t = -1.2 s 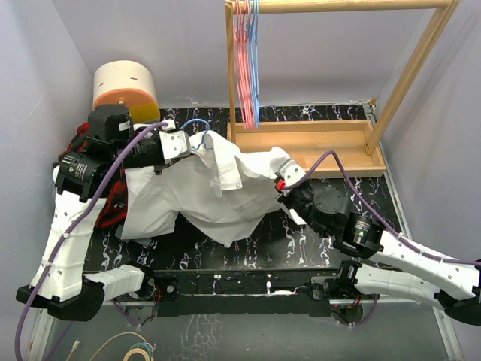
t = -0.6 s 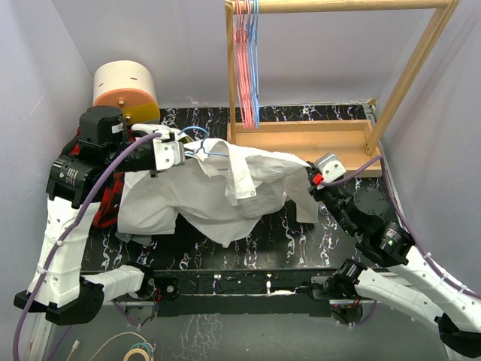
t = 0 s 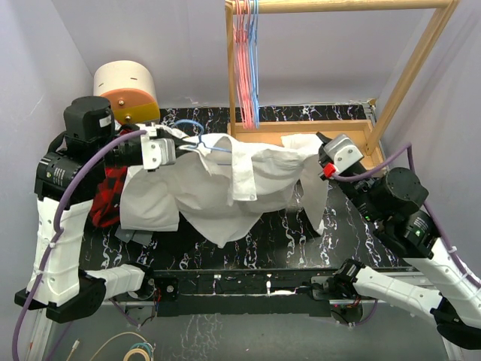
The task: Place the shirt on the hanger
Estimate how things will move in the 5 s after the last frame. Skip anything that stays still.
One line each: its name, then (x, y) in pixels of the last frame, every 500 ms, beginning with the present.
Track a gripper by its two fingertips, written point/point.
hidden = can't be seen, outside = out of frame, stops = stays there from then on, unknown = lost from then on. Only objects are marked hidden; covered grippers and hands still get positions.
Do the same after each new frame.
white shirt: (219, 183) (215, 183) (222, 207) (227, 211) (233, 210) (234, 215) stops
blue wire hanger: (199, 150) (196, 146) (198, 154) (199, 155) (200, 154) (201, 160) (201, 165) (201, 166) (202, 165) (218, 168) (243, 176)
robot's left gripper: (196, 145)/(196, 148) (196, 140)/(197, 144) (199, 152)/(199, 156) (197, 148)/(197, 151) (197, 150)/(197, 153) (198, 157)/(197, 160) (197, 160)/(196, 163) (196, 161)/(196, 164) (196, 160)/(196, 163) (192, 143)/(195, 177) (178, 114)/(198, 142)
robot's right gripper: (312, 134)/(314, 132) (293, 151)/(318, 129) (270, 191)/(279, 145) (288, 215)/(301, 176) (308, 178)/(330, 134) (211, 182)/(222, 145) (233, 169)/(245, 136) (229, 172)/(237, 142) (230, 178)/(233, 165) (250, 176)/(251, 173) (263, 201)/(264, 200)

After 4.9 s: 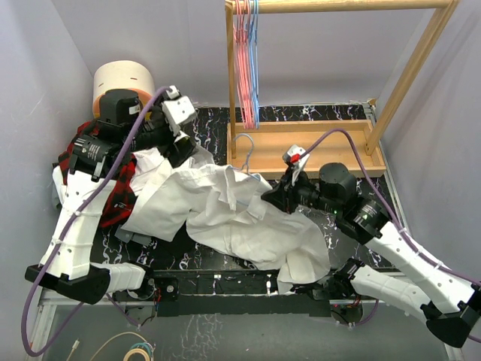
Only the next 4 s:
white shirt: (233, 218) (237, 219) (279, 189) (301, 172) (322, 154) (336, 144) (346, 141) (352, 138) (355, 140)
blue wire hanger: (240, 177) (259, 174) (313, 130) (335, 94) (356, 59) (375, 44) (393, 45) (403, 44) (406, 48)
robot's left gripper: (182, 120)/(199, 149) (162, 98)/(189, 122) (135, 88)/(168, 109) (113, 88)/(151, 109) (120, 88)/(155, 106) (121, 92)/(156, 108) (125, 100)/(158, 114) (126, 106)/(159, 119) (126, 105)/(159, 117)
robot's right gripper: (261, 195)/(262, 193) (275, 192)/(277, 191) (324, 144)/(327, 143) (363, 115)/(366, 115) (371, 74)/(374, 74) (385, 58)/(388, 57) (401, 66)/(404, 66) stops

